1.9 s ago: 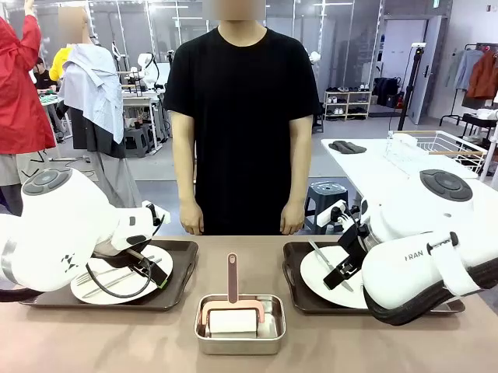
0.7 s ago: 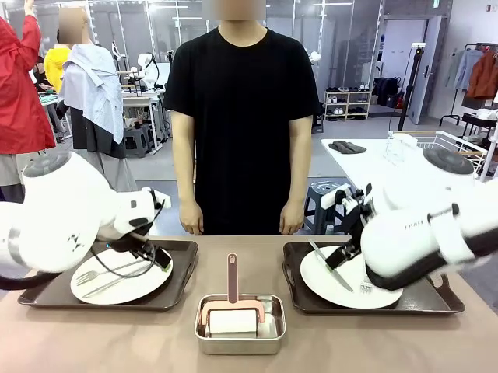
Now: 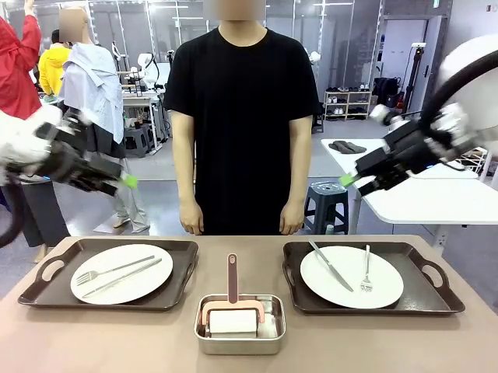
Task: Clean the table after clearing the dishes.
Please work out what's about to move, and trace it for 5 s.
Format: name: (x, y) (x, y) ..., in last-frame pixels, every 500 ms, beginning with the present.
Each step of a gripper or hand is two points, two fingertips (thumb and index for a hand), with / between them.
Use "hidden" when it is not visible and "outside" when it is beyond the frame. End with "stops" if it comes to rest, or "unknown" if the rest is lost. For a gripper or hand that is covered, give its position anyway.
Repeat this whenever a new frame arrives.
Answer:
dark brown tray: (111, 274) (111, 274) (111, 274) (111, 274) (111, 274) (111, 274) (111, 274) (166, 245) (267, 200) (334, 171) (357, 164)
white plate: (121, 274) (121, 274) (121, 274) (121, 274) (121, 274) (121, 274) (121, 274) (172, 242) (269, 197) (332, 168) (354, 162)
metal fork: (114, 270) (114, 270) (114, 270) (114, 270) (114, 270) (114, 270) (114, 270) (163, 241) (262, 197) (329, 169) (353, 163)
metal table knife: (122, 277) (122, 277) (122, 277) (122, 277) (122, 277) (122, 277) (122, 277) (174, 244) (272, 198) (335, 168) (357, 162)
hand on the left: (202, 230)/(198, 235) (202, 230)/(197, 235) (202, 230)/(197, 235) (206, 231)/(201, 235) (151, 232)/(145, 236) (82, 233)/(73, 237) (56, 257)/(47, 260) (99, 239)/(93, 242) (229, 205)/(223, 212) (331, 180)/(326, 189) (367, 173)/(362, 181)
hand on the right: (281, 230)/(286, 235) (281, 230)/(286, 235) (281, 230)/(286, 235) (284, 229)/(288, 235) (248, 234)/(254, 243) (204, 239)/(211, 253) (191, 251)/(198, 257) (221, 222)/(230, 226) (275, 180)/(282, 181) outside outside
robot's left gripper: (130, 181)/(113, 189) (25, 177)/(19, 200) outside outside outside outside outside outside outside outside (33, 192)/(21, 217)
robot's right gripper: (364, 192)/(348, 180) (476, 200)/(468, 172) outside stops

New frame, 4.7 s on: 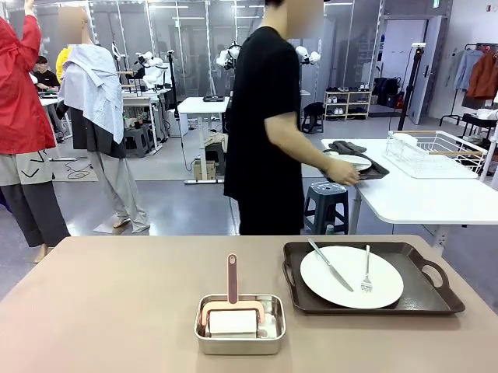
dark brown tray: (350, 165) (362, 164) (370, 164) stops
white plate: (346, 162) (359, 162) (367, 162) stops
metal fork: (345, 162) (359, 163) (368, 163) (368, 163) (368, 163) (369, 160) (370, 144) (373, 115) (371, 111) (373, 99) (363, 106)
metal table knife: (349, 162) (362, 162) (370, 162) stops
dark gray cloth: (347, 147) (347, 147) (347, 147) (347, 147) (347, 147) (345, 143) (358, 126) (375, 118) (375, 115) (370, 103) (365, 108)
hand on the left: (358, 174)/(354, 183) (373, 173)/(368, 180) (381, 170)/(376, 176) (375, 161)/(370, 168) (367, 159)/(363, 163) (371, 156)/(365, 161) (373, 141)/(368, 147) (374, 113)/(374, 120) (369, 110)/(369, 117) (370, 97)/(369, 104) (356, 108)/(359, 115)
hand on the right: outside outside outside (345, 138)/(350, 134) (339, 145)/(346, 148) outside (347, 122)/(354, 120) (359, 110)/(369, 108) (357, 107)/(368, 105) (350, 99)/(360, 97) (347, 103)/(355, 98)
robot's left gripper: outside (84, 195)/(69, 216) (156, 225)/(138, 235) (152, 224)/(134, 235) (161, 228)/(144, 235) (192, 226)/(180, 225) (219, 242)/(209, 239) (225, 254)/(219, 250) (227, 259)/(224, 257) (234, 266)/(233, 266) (236, 277)/(236, 277)

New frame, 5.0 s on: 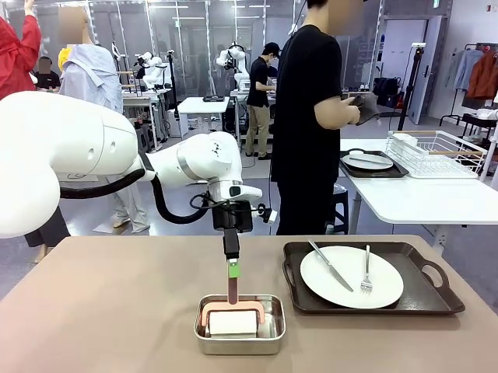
pink lint roller: (233, 305) (233, 305) (233, 305) (233, 306) (234, 301) (244, 271) (237, 239) (185, 230) (156, 230) (159, 241) (161, 248)
metal fork: (363, 106) (390, 124) (405, 138) (405, 143) hidden hidden hidden hidden hidden hidden hidden
metal table knife: (370, 162) (370, 162) (370, 162) (370, 162) (370, 162) (370, 162) (370, 152) (368, 130) (367, 115) (370, 116) (374, 124)
dark gray cloth: (365, 108) hidden hidden hidden hidden hidden (358, 134) (364, 125) (366, 120) (363, 121) (362, 118)
hand on the left: (356, 108)/(359, 115) (392, 115)/(391, 123) (414, 123)/(411, 132) (407, 134)/(403, 143) (377, 155)/(373, 161) (376, 158)/(371, 163) (377, 150)/(371, 155) (368, 128)/(366, 135) (366, 114)/(365, 122) (373, 113)/(372, 121) (381, 115)/(380, 123)
hand on the right: (347, 103)/(355, 98) outside outside outside outside outside outside outside (353, 111)/(361, 109) (351, 110)/(359, 109) outside
robot's left gripper: (236, 277)/(236, 277) (231, 280)/(231, 280) (232, 285)/(232, 284) (232, 287)/(232, 287) (232, 287)/(232, 287) (234, 276)/(233, 275) (234, 206)/(231, 206) (165, 203)/(161, 203) (141, 222)/(137, 225) (145, 226)/(141, 229) (145, 229)/(141, 232)

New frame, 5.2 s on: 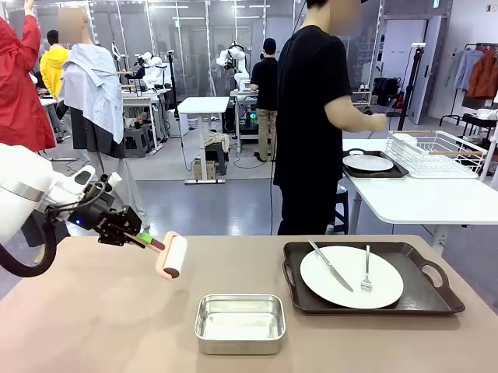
pink lint roller: (161, 250) (161, 263) (160, 267) (158, 272) (148, 275) (125, 275) (99, 276) (79, 277) (67, 277) (61, 272) (62, 255)
white plate: (368, 162) (368, 162) (368, 162) (368, 162) (366, 156) (365, 141) (376, 133) (377, 126) (380, 121) (411, 116) (453, 121)
metal table knife: (375, 127) (402, 133) hidden hidden hidden hidden hidden hidden hidden hidden hidden
dark gray cloth: (362, 117) (343, 128) (348, 128) (353, 127) (361, 130) (369, 134) (366, 126) (372, 121) (374, 114) (364, 116) (350, 129)
hand on the left: (384, 116)/(384, 124) (409, 116)/(407, 125) (401, 135)/(397, 143) (392, 153)/(388, 162) (381, 156)/(376, 163) (370, 136)/(365, 144) (375, 130)/(371, 138) (377, 122)/(372, 130) (382, 119)/(378, 128) (416, 111)/(412, 120) (461, 105)/(459, 114)
hand on the right: outside outside outside outside outside (358, 127)/(367, 128) (355, 119)/(364, 121) (362, 116)/(374, 117) (362, 112)/(375, 111) (359, 107)/(372, 106) outside
robot's left gripper: (149, 239)/(145, 242) (150, 253)/(147, 257) (148, 262)/(145, 266) (150, 266)/(147, 271) (139, 268)/(136, 273) (113, 268)/(110, 273) (85, 268)/(81, 273) (64, 268)/(60, 273) (52, 267)/(47, 272) (46, 266)/(40, 270) (51, 243)/(45, 246)

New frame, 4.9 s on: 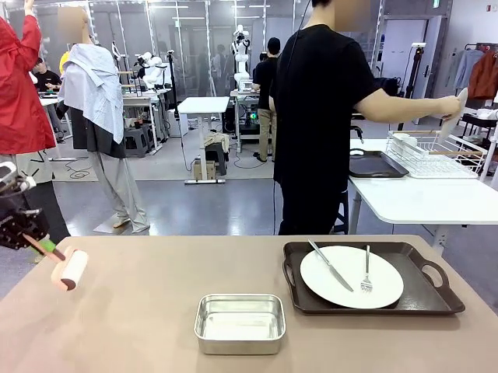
pink lint roller: (61, 261) (63, 238) (65, 245) (65, 245) (130, 223) (180, 223) (211, 233) (208, 234) (228, 263) (234, 288) (236, 292)
white plate: (453, 116) (452, 136) stops
dark gray cloth: (350, 129) hidden hidden (357, 142) (355, 147) stops
hand on the left: (460, 101)/(458, 111) (463, 118)/(466, 125) (447, 136)/(451, 138) (359, 172)/(354, 177) (316, 190)/(309, 195) (334, 182)/(327, 186) (328, 186)/(321, 190) (298, 191)/(291, 196) (224, 206)/(220, 212) (206, 211)/(202, 217) (211, 215)/(208, 221)
hand on the right: outside outside outside (344, 138)/(352, 131) (349, 141)/(359, 137) (338, 138)/(347, 138) outside outside (300, 192)/(304, 197) (291, 210)/(294, 216) (299, 220)/(303, 226)
robot's left gripper: (50, 252)/(43, 255) (50, 227)/(44, 230) (53, 233)/(47, 237) (53, 232)/(47, 236) (125, 207)/(120, 207) (178, 207)/(177, 205) (209, 218)/(210, 215) (203, 218)/(204, 215) (236, 249)/(237, 245) (234, 273)/(235, 269) (234, 278)/(235, 274)

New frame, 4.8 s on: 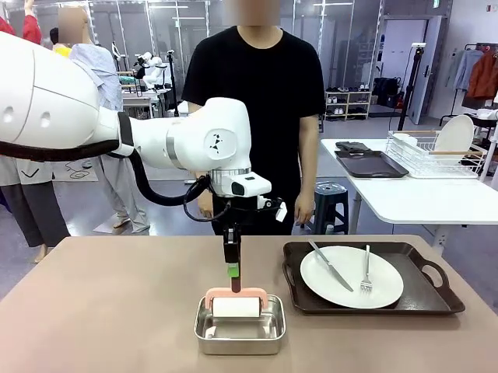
hand on the left: (212, 213)/(209, 219) (211, 219)/(207, 225) (204, 227)/(199, 232) (189, 230)/(185, 235) (183, 231)/(178, 236) (186, 231)/(181, 236) (188, 231)/(184, 236) (191, 231)/(186, 235) (190, 231)/(186, 235) (189, 232)/(184, 236) (212, 224)/(209, 230)
hand on the right: (296, 218)/(300, 224) (303, 224)/(308, 229) (295, 227)/(300, 232) (279, 228)/(284, 233) (276, 230)/(280, 235) (274, 230)/(279, 235) (275, 230)/(279, 235) (276, 230)/(281, 235) (274, 230)/(279, 235) (272, 227)/(276, 233) (306, 219)/(312, 226)
robot's left gripper: (236, 274)/(236, 270) (234, 283)/(234, 279) (230, 283)/(232, 267) (232, 277)/(233, 260) (234, 277)/(235, 259) (234, 277)/(235, 259) (203, 200)/(191, 195) (57, 161)/(41, 177) outside outside outside

